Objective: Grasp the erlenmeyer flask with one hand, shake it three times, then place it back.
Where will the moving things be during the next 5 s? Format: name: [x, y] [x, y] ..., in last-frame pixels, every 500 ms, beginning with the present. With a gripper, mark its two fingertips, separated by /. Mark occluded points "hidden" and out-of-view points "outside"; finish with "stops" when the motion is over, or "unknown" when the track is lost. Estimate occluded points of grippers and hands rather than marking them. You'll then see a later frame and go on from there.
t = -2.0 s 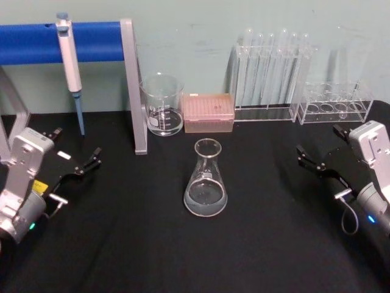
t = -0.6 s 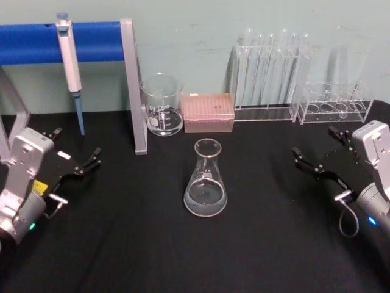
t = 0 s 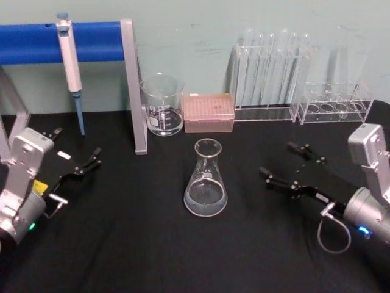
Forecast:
glass erlenmeyer flask: [206, 181] [206, 181] [206, 181] [206, 181] [206, 181] [206, 181] [206, 181] [208, 173] [212, 158] [220, 139] [226, 131]
robot's right gripper: [262, 172]/[289, 148] [229, 184]/[251, 156] [207, 178]/[229, 150] [196, 173]/[216, 144] [190, 168]/[210, 140] [189, 167]/[210, 139] [191, 163]/[207, 142] [195, 159]/[204, 146] [199, 138]/[210, 126] [212, 110]/[225, 99] [217, 106]/[232, 95]

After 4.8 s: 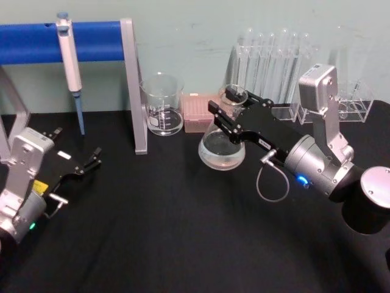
glass erlenmeyer flask: [225, 131] [226, 131] [222, 136] [200, 154] [180, 176] [174, 186] [192, 170] [222, 148] [246, 133] [251, 132] [255, 130]
robot's right gripper: [215, 105]/[229, 94] [218, 105]/[233, 94] [213, 108]/[227, 97] [188, 124]/[201, 112] [163, 151]/[174, 136] [154, 169]/[163, 152] [178, 143]/[189, 128] [215, 118]/[228, 106] [239, 107]/[253, 97] [251, 103]/[266, 93] [244, 104]/[259, 95]

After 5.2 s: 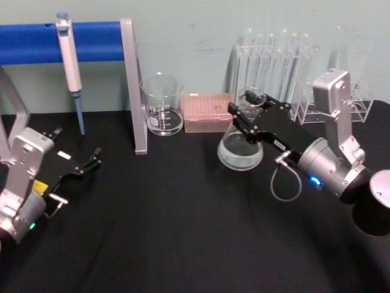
glass erlenmeyer flask: [244, 132] [208, 151] [182, 174] [191, 168] [204, 158] [237, 137] [261, 126] [269, 124] [255, 127] [227, 136] [209, 146]
robot's right gripper: [233, 107]/[247, 97] [193, 127]/[206, 115] [166, 150]/[178, 135] [162, 155]/[173, 139] [191, 132]/[203, 119] [227, 110]/[241, 100] [253, 100]/[268, 91] [262, 98]/[277, 89] [245, 100]/[260, 91] [214, 111]/[227, 101] [197, 119]/[210, 107]

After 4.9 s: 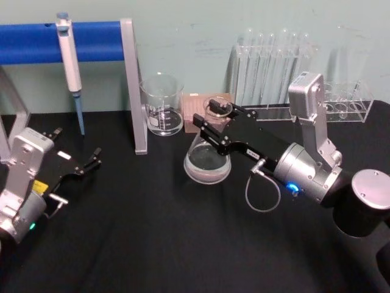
glass erlenmeyer flask: [211, 144] [205, 151] [200, 159] [199, 168] [200, 173] [201, 177] [202, 178] stops
robot's right gripper: [199, 118]/[212, 107] [193, 124]/[206, 113] [187, 136]/[198, 124] [186, 145]/[198, 133] [187, 150]/[198, 139] [187, 154]/[198, 142] [188, 156]/[199, 145] [188, 155]/[200, 144] [183, 161]/[205, 139] [182, 163]/[207, 138] [195, 167]/[220, 141]

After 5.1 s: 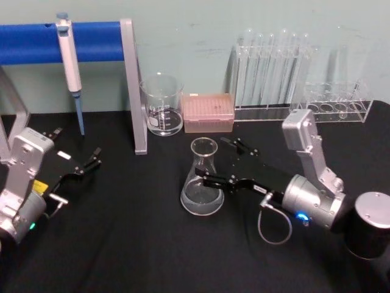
robot's right gripper: [200, 169]/[224, 143] [216, 171]/[240, 143] [240, 138]/[269, 118] [255, 128]/[289, 116] [249, 140]/[281, 128] stops

